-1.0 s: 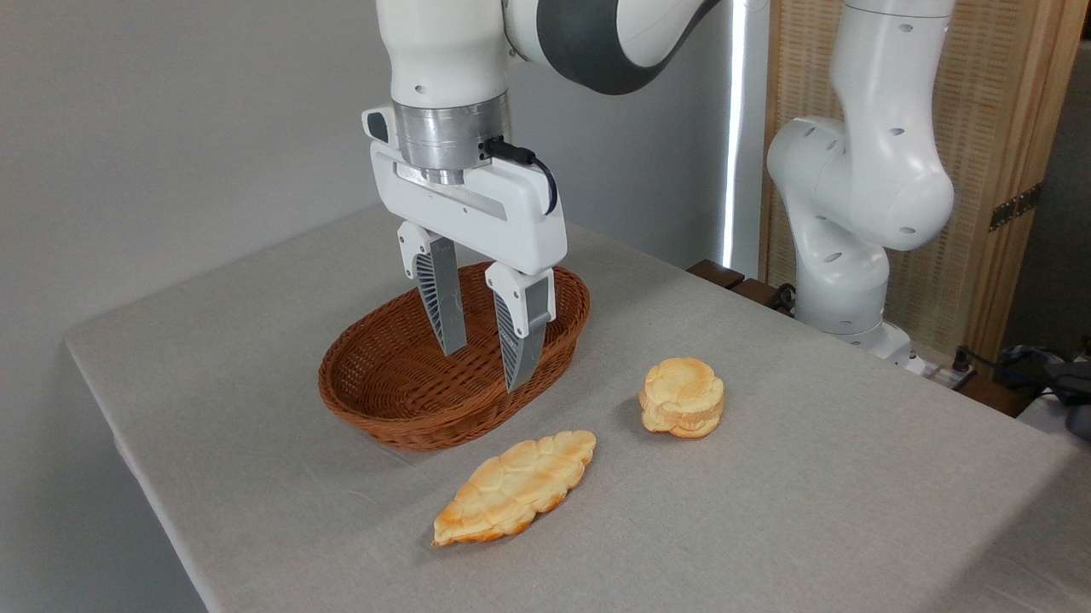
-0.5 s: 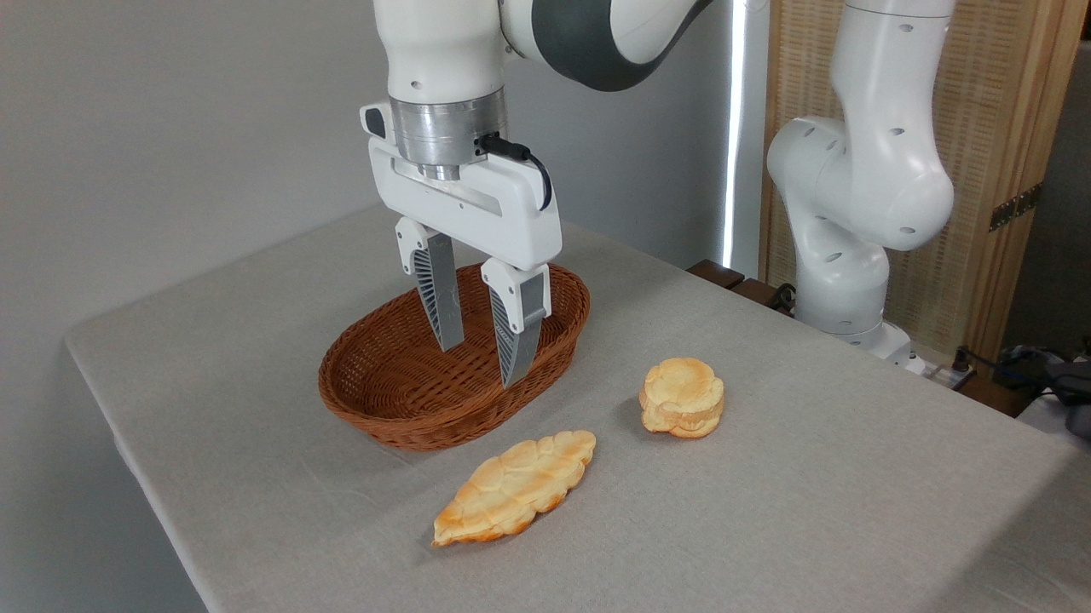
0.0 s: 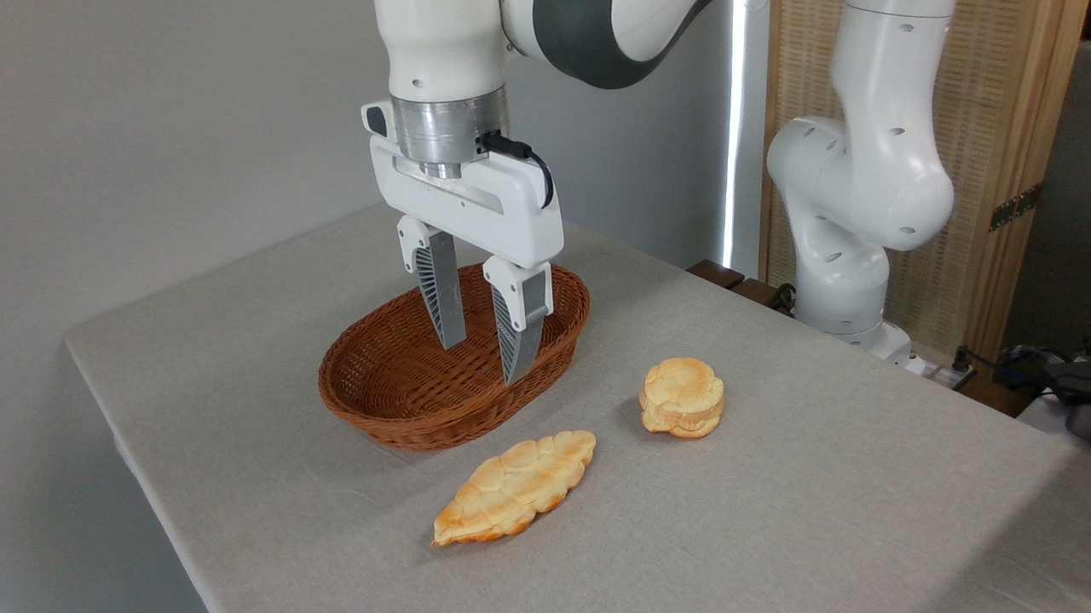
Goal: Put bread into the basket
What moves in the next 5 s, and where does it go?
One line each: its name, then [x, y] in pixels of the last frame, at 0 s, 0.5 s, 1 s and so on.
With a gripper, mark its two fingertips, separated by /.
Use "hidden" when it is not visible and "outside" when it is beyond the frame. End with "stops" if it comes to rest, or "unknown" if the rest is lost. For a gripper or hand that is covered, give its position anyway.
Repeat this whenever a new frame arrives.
robot gripper: [453, 344]/[516, 380] [503, 320]/[559, 361] [600, 328]/[636, 380] [657, 349]/[678, 402] [662, 359]/[684, 412] [667, 369]/[689, 422] [668, 368]/[689, 421] [668, 370]/[690, 422] [670, 371]/[692, 422] [673, 378]/[690, 417] [672, 383]/[684, 412]

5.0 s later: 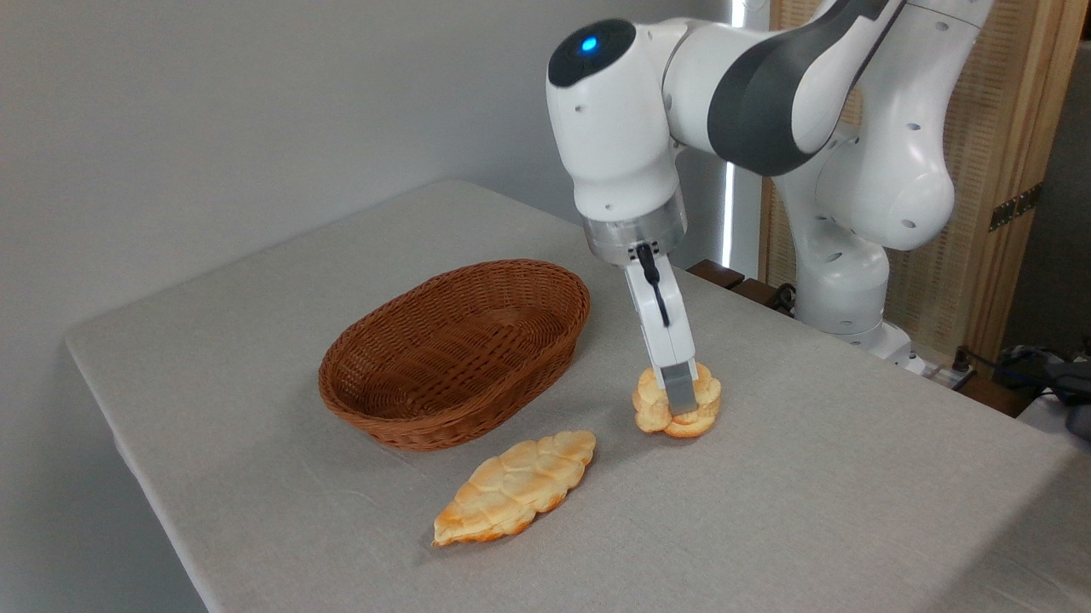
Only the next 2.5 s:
round bread bun: [677, 398] [595, 356] [510, 318] [459, 341] [460, 364] [460, 364]
robot gripper: [672, 383]/[684, 412] [586, 341]/[609, 368] [500, 301]/[526, 326] [444, 319]/[475, 347] [423, 327]/[466, 363] [406, 351]/[463, 391]

